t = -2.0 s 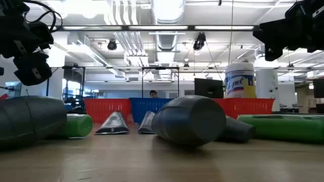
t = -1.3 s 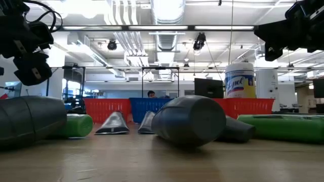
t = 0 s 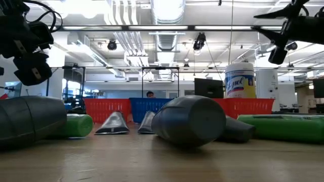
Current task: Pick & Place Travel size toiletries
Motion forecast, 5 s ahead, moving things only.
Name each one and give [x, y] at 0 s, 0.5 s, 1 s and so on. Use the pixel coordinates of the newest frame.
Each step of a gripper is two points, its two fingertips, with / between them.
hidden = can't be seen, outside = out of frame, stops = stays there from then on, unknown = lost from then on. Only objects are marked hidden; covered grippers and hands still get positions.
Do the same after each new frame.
robot's right gripper: [252, 20]/[249, 29] [244, 11]/[241, 21] [289, 58]/[298, 68] outside outside outside [241, 66]/[249, 70] [228, 92]/[240, 96] [226, 70]/[236, 78] [287, 81]/[274, 94] [287, 146]/[282, 138]

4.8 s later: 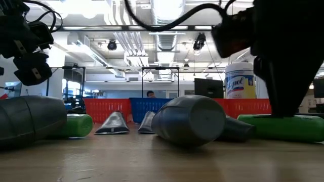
green bottle: [283, 128] [278, 114] [255, 65] [245, 94] hidden hidden hidden hidden hidden hidden hidden
green bottle: [66, 126] [66, 126] [66, 126] [66, 126] [66, 126] [66, 126] [66, 126] [66, 126] [66, 126] [66, 126] [68, 116]
robot's left gripper: [42, 63]/[33, 47] [42, 63]/[33, 47] [42, 63]/[33, 47] [42, 63]/[34, 47] [54, 53]/[49, 36] [63, 58]/[61, 42] [54, 55]/[45, 38] [18, 75]/outside [62, 85]/[37, 83] [61, 107]/[24, 107] [50, 138]/[17, 148]
robot's right gripper: [283, 119]/[276, 119] [289, 135]/[289, 132] [239, 68]/[250, 70] [228, 92]/[244, 95] [213, 67]/[232, 76] [216, 62]/[237, 74] [233, 59]/[251, 70] [241, 58]/[254, 69] [249, 58]/[259, 69] [259, 70]/[266, 77] [255, 69]/[262, 76]

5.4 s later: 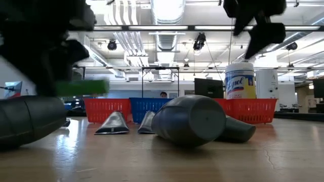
green bottle: [74, 88] [140, 24] [157, 38] [160, 39] [167, 46] [208, 57] hidden hidden hidden hidden hidden
silver toothpaste tube: [59, 123] [59, 123] [59, 123] [59, 123] [59, 123] [59, 123] [59, 123] [59, 123] [59, 123] [59, 123] [64, 111]
robot's left gripper: [77, 93]/[65, 93] [139, 34]/[138, 31] [154, 47]/[153, 46] [157, 49]/[156, 48] [156, 51]/[155, 51] [136, 62]/[133, 63] [109, 85]/[104, 81] [57, 102]/[49, 92] [50, 104]/[61, 97] [41, 123]/[55, 121] [53, 133]/[57, 133]
robot's right gripper: [231, 34]/[243, 57] [173, 8]/[188, 40] [164, 22]/[180, 50] [158, 34]/[172, 55] [162, 38]/[167, 47] [210, 51]/[215, 54] [241, 77]/[251, 78] [234, 86]/[252, 86] [231, 80]/[253, 82] [232, 81]/[254, 81] [234, 82]/[253, 82]

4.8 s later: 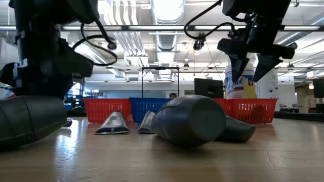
silver toothpaste tube: [60, 123] [71, 94] [137, 7] [142, 4] [148, 1] [147, 3] [150, 9] [144, 45] [147, 78] [194, 88] hidden
robot's left gripper: [48, 131]/[56, 132] [83, 96]/[85, 95] [137, 7]/[137, 4] outside outside outside [148, 17]/[149, 5] [99, 48]/[104, 36] [84, 49]/[88, 38] [90, 58]/[94, 47] [85, 67]/[86, 55]
robot's right gripper: [234, 82]/[253, 82] [227, 77]/[244, 81] [167, 5]/[175, 28] outside/[148, 23] outside/[146, 17] outside/[143, 12] [144, 16]/[145, 18] [150, 47]/[151, 49] [145, 79]/[147, 81] [192, 93]/[195, 94] [190, 97]/[199, 101]

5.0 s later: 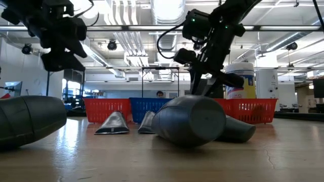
dark gray bottle: [21, 122] [21, 122] [21, 122] [21, 122] [21, 122] [81, 58] [109, 79] [114, 83] [116, 89] [114, 106] [112, 111]
robot's left gripper: [85, 67]/[86, 55] [64, 80]/[62, 65] [29, 96]/[35, 83] [17, 119]/[40, 103] [11, 153]/[15, 156] [97, 74]/[112, 63] [110, 84]/[123, 80] [146, 61]/[155, 50] [112, 97]/[124, 92] [112, 97]/[134, 88] [103, 99]/[132, 88]
robot's right gripper: [190, 97]/[199, 101] [213, 78]/[229, 82] [233, 61]/[250, 69] [244, 63]/[261, 72] [245, 63]/[260, 72] [244, 63]/[259, 71] [234, 56]/[252, 69] [226, 47]/[242, 63] [224, 49]/[239, 64] [226, 53]/[243, 69] [237, 64]/[253, 77]

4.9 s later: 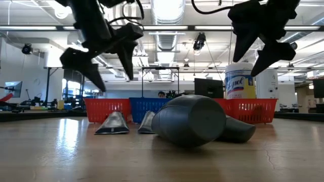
silver toothpaste tube: [113, 124] [113, 124] [109, 114] [144, 75] hidden hidden hidden hidden hidden hidden hidden
robot's left gripper: [108, 92]/[134, 80] [111, 127]/[140, 121] [118, 120]/[130, 118] [151, 83]/[159, 80] [151, 98]/[162, 94] [144, 86]/[159, 80] [141, 85]/[158, 77] [142, 85]/[157, 78] [142, 85]/[157, 78] [142, 85]/[157, 78] [155, 63]/[158, 56]
robot's right gripper: [235, 63]/[251, 76] [240, 58]/[254, 72] [249, 56]/[262, 69] [249, 59]/[264, 73] [248, 60]/[264, 73] [251, 60]/[267, 74] outside outside outside outside outside

